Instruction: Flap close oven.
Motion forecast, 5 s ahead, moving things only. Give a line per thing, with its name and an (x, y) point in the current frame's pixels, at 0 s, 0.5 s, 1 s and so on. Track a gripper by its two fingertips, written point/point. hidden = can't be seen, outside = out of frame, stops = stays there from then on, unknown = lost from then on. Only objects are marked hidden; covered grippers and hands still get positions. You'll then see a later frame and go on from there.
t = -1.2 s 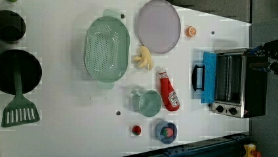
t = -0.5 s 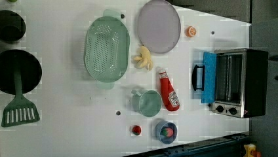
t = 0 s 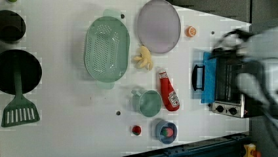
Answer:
blue oven door with black handle: (208, 78) (208, 78) (208, 78) (208, 78) (208, 78) (209, 78) (217, 78) (228, 79) (229, 79) stops
robot gripper: (209, 56)/(213, 65) (191, 58)/(193, 66) (201, 58)/(200, 66) (206, 58)/(205, 66) (209, 58)/(207, 65) (212, 58)/(211, 65) (222, 57)/(222, 65) (233, 55)/(235, 65) (232, 56)/(236, 65) (236, 58)/(240, 68) (243, 61)/(246, 73)

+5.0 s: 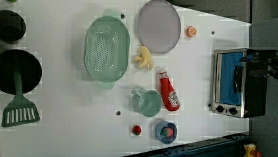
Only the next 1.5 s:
robot gripper: (240, 60)/(243, 72) (274, 74)/(277, 89) (269, 80)/(277, 97) (262, 78)/(274, 97)

